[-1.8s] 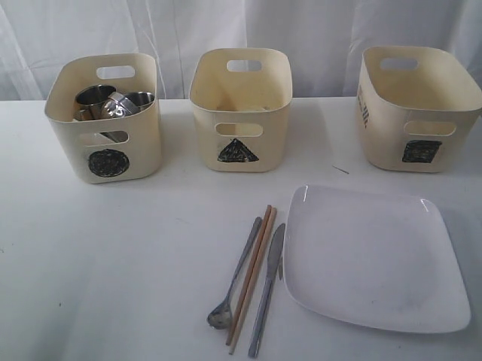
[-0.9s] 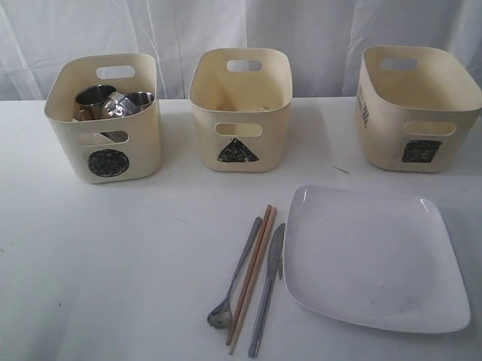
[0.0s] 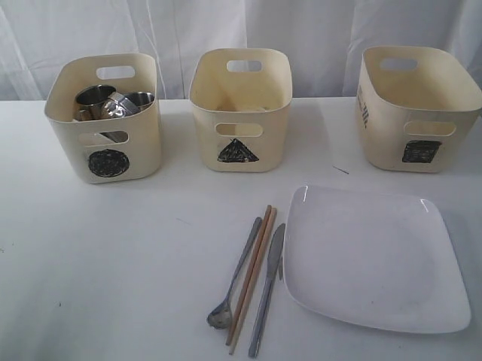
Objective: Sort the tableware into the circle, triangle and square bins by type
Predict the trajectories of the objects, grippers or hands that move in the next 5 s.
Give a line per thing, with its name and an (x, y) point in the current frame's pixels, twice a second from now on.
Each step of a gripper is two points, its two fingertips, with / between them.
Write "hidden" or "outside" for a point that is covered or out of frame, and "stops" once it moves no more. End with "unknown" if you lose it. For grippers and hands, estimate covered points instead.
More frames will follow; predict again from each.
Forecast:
robot's right gripper: outside outside outside outside outside (420, 223)/(434, 219) (295, 215)/(307, 204) (248, 261)/(277, 245) (217, 245)/(252, 248) (211, 272)/(245, 276) (209, 272)/(242, 278)

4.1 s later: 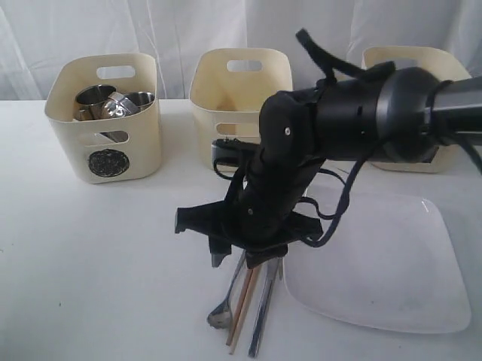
metal spoon: (235, 275) (235, 275) (235, 275) (233, 275) (225, 272) (219, 252) (213, 227) (231, 150) (253, 65) (249, 47) (234, 118)
robot's right gripper: (211, 262)/(246, 263) (210, 269)/(243, 274) (207, 269)/(239, 275) (208, 277)/(240, 284) (220, 283)/(224, 284) (218, 278)/(222, 278) (208, 242)/(212, 242) (196, 113)/(200, 113) (251, 40)/(255, 40) (243, 52)/(246, 52) (234, 64)/(255, 63)

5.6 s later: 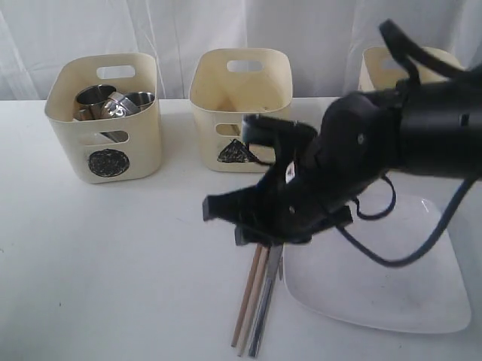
wooden chopstick: (252, 275) (252, 275) (252, 275) (252, 275) (252, 275) (241, 272) (228, 268) stops
wooden chopstick: (258, 282) (258, 282) (258, 282) (258, 282) (258, 282) (254, 283) (250, 284) stops
robot's right gripper: (236, 241)/(263, 242) (250, 279)/(277, 281) (234, 275)/(260, 278) (229, 277)/(254, 279) (230, 281)/(254, 283) (227, 280)/(252, 283) (229, 286)/(254, 289) (214, 260)/(239, 263) (188, 258)/(228, 262) (209, 251)/(248, 249) (207, 249)/(245, 239)

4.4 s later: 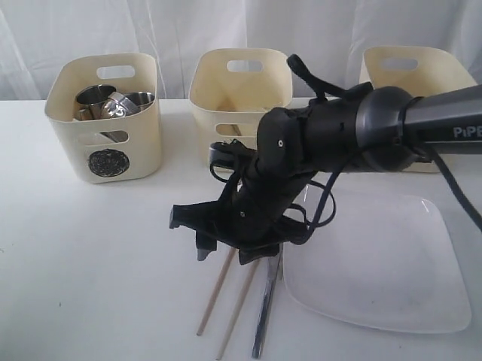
wooden chopstick: (225, 268) (225, 268) (225, 268) (224, 267) (222, 265) (214, 223) (196, 121) (215, 66) (243, 23) (246, 41) (256, 84)
robot's right gripper: (198, 255)/(239, 259) (209, 243)/(247, 232) (200, 244)/(239, 242) (208, 255)/(239, 257) (225, 260)/(229, 260) (192, 206)/(197, 207) (184, 110)/(188, 110) (229, 43)/(233, 43) (242, 10)/(246, 10) (240, 40)/(251, 40) (241, 32)/(263, 31)

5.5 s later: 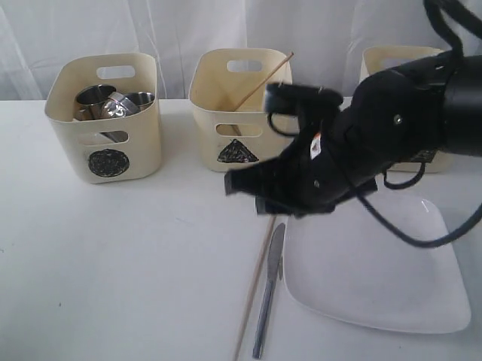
wooden chopstick: (255, 287) (255, 287) (255, 287) (255, 287) (255, 287) (255, 287) (235, 267) (211, 241) (219, 97) (267, 29) (244, 55)
robot's right gripper: (259, 206)/(286, 206) (247, 276)/(273, 278) (222, 280)/(248, 282) (233, 289)/(258, 290) (233, 294)/(257, 295) (231, 296)/(254, 297) (240, 303)/(255, 304) (206, 253)/(212, 253) (218, 121)/(222, 121) (261, 44)/(266, 44) (243, 66)/(247, 66)

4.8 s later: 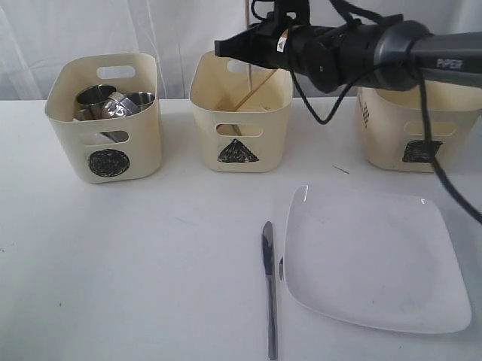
wooden chopstick: (249, 32) (237, 90) (232, 113) stops
metal table knife: (270, 290) (270, 290) (270, 290) (270, 290) (270, 290) (270, 290) (270, 290) (270, 290) (270, 290) (249, 291) (236, 293)
robot's right gripper: (245, 41)/(249, 41) (237, 79)/(256, 76) (260, 107)/(283, 105) (279, 262)/(307, 262) (261, 295)/(290, 292) (272, 337)/(302, 334) (268, 331)/(297, 329) (264, 333)/(292, 332) (253, 336)/(281, 334) (257, 335)/(271, 333) (262, 328)/(263, 328)

